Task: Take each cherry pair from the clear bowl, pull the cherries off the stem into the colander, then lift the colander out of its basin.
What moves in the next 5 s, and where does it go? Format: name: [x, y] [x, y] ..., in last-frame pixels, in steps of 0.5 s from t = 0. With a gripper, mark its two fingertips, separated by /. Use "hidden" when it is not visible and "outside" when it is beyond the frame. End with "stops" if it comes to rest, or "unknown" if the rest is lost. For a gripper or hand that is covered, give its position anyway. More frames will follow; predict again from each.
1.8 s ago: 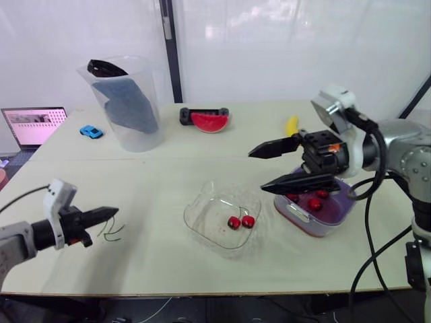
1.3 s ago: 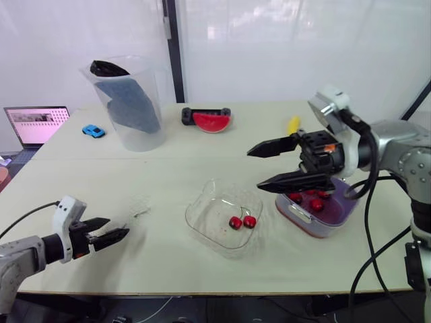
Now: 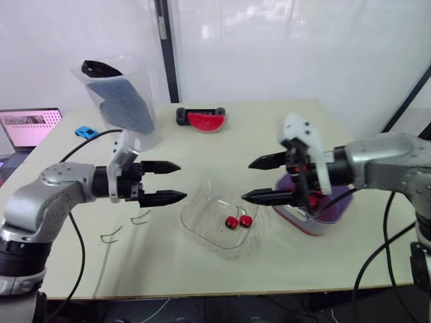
red cherry: [234, 223] hidden hidden [237, 231] [236, 233] [237, 230] hidden [233, 225] stops
green forked cherry stem: [242, 211] hidden hidden [232, 219] [233, 219] [235, 218] hidden [232, 209] [234, 209] stops
left gripper: [181, 168]/[187, 195] [175, 182]/[182, 209] [176, 182]/[184, 210] [177, 182]/[185, 211] [179, 182]/[187, 211] [180, 182]/[188, 211] [180, 183]/[188, 212] [180, 183]/[187, 211] [180, 183]/[188, 211] [182, 183]/[190, 211] [184, 184]/[191, 213]
right gripper: [248, 167]/[241, 197] [231, 201]/[223, 228] [230, 209]/[224, 229] [229, 217]/[224, 230] [235, 220]/[229, 236] [238, 223]/[234, 236] [229, 222]/[225, 233] [233, 215]/[226, 224] [242, 211]/[235, 220] [245, 212]/[240, 223] [246, 213]/[243, 225]

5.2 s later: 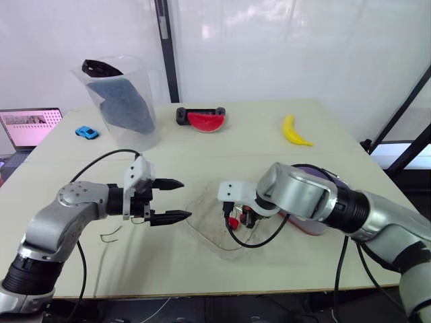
red cherry: [245, 218] [233, 191] [222, 163] [212, 141] [212, 137] [212, 136] [213, 139] [212, 150] [213, 157] [217, 159] [224, 177]
red cherry: [232, 223] [220, 196] [207, 169] [197, 147] [197, 143] [197, 143] [196, 145] [194, 154] [194, 160] [198, 162] [200, 163]
green forked cherry stem: [237, 211] [225, 183] [213, 154] [204, 132] hidden hidden [208, 128] [208, 137] [210, 143] [213, 144] [215, 146]
left gripper: [185, 185]/[192, 213] [187, 159]/[196, 181] [189, 133]/[200, 148] [194, 111]/[205, 121] [205, 110]/[213, 116] [211, 109]/[216, 113] [213, 111]/[213, 113] [215, 122]/[215, 124] [218, 129]/[218, 131] [222, 131]/[222, 133] [225, 132]/[225, 134]
right gripper: [246, 213]/[244, 225] [234, 185]/[231, 197] [221, 158]/[218, 169] [212, 135]/[208, 147] [212, 131]/[208, 144] [213, 131]/[207, 143] [215, 132]/[206, 148] [221, 140]/[211, 157] [223, 146]/[211, 163] [221, 150]/[206, 164] [223, 170]/[213, 181]

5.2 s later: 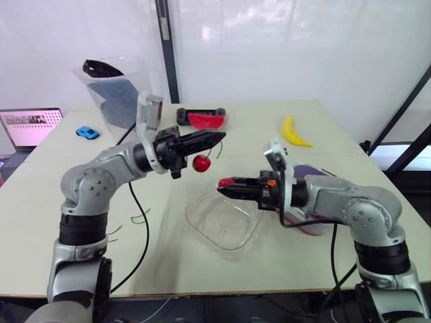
red cherry: [226, 186] [290, 171] [306, 191] [305, 201] hidden hidden hidden hidden [302, 201] stops
red cherry: [201, 164] [204, 179] [204, 186] [211, 188] [218, 190] [219, 190] [219, 192] [222, 203] [236, 230] [280, 221] [324, 211]
green forked cherry stem: [215, 147] [219, 167] [219, 175] [227, 177] [234, 179] [236, 180] [235, 180] [234, 181] [232, 183] [226, 185] [219, 187]
left gripper: [226, 133]/[226, 135] [230, 154]/[231, 156] [231, 162]/[231, 164] [238, 163]/[239, 165] [246, 165]/[247, 167] [248, 167]/[248, 169] [246, 168]/[247, 170] [246, 169]/[246, 171] [247, 169]/[247, 171] [240, 171]/[240, 173] [234, 174]/[234, 176]
right gripper: [225, 179]/[217, 189] [288, 164]/[281, 174] [306, 185]/[298, 195] [284, 177]/[284, 196] [243, 175]/[239, 193] [223, 181]/[213, 195] [218, 186]/[207, 195] [218, 199]/[211, 206] [231, 227]/[225, 236] [276, 216]/[271, 223] [322, 205]/[317, 210]

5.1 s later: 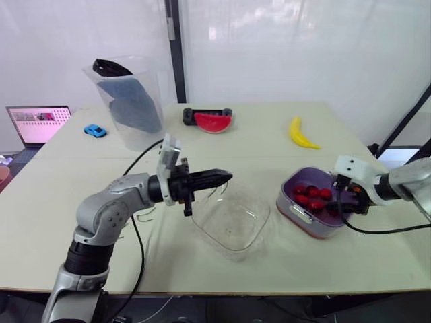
red cherry: [333, 209] [333, 208] [326, 207] [321, 206] [318, 205] [317, 205] [317, 205] [317, 205] [317, 205] hidden hidden
green forked cherry stem: [218, 187] [204, 188] [162, 206] [126, 231] [122, 234] stops
left gripper: [232, 174]/[232, 176] [217, 175]/[218, 177] [173, 191]/[174, 193] [135, 217]/[136, 219] [124, 200]/[134, 206] [147, 175]/[159, 190] [194, 157]/[200, 180] [222, 145]/[226, 172] [219, 143]/[227, 168] [215, 147]/[225, 171] [213, 151]/[225, 174]
right gripper: [331, 203]/[326, 208] [297, 163]/[296, 192] [260, 149]/[267, 181] [285, 144]/[288, 173] [302, 152]/[304, 179] [329, 177]/[324, 201] [371, 210]/[355, 231] [374, 222]/[352, 240] [324, 207]/[306, 223] [297, 209]/[287, 225] [296, 206]/[292, 216]

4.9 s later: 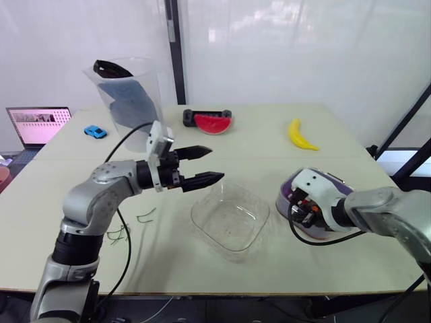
red cherry: hidden hidden hidden [309, 176] [311, 179] [314, 182] [306, 174] [292, 155] [237, 161] [238, 168] [241, 169]
red cherry: hidden hidden hidden [327, 180] hidden hidden hidden hidden hidden hidden [265, 169]
purple colander: [315, 200] [318, 192] [321, 184] [325, 176] [327, 181] [329, 186] [321, 175] [306, 152] [249, 155] [249, 163] [252, 163]
red cherry: hidden hidden hidden [307, 166] [310, 170] [313, 175] [305, 166] [291, 146] [234, 155] [235, 163] [237, 163]
red cherry: hidden hidden hidden [321, 166] [324, 171] [326, 176] [317, 166] [302, 144] [242, 151] [242, 159] [245, 159]
red cherry: hidden hidden hidden [333, 168] [336, 175] [340, 181] [334, 171] [321, 148] hidden [256, 158] [258, 158]
red cherry: hidden hidden hidden [321, 184] hidden hidden hidden hidden hidden hidden [255, 174]
left gripper: [213, 151]/[225, 174] [214, 150]/[226, 174] [215, 150]/[227, 173] [215, 149]/[228, 173] [217, 151]/[228, 175] [218, 153]/[229, 177] [210, 156]/[222, 180] [191, 161]/[204, 183] [162, 172]/[181, 193] [154, 174]/[175, 195] [150, 158]/[168, 177]
right gripper: [295, 207]/[291, 217] [301, 201]/[297, 210] [308, 196]/[304, 203] [315, 190]/[310, 196] [317, 192]/[312, 199] [319, 194]/[315, 202] [312, 187]/[308, 194] [301, 168]/[297, 174] [247, 168]/[244, 174] [247, 176]/[244, 182] [295, 127]/[285, 149]

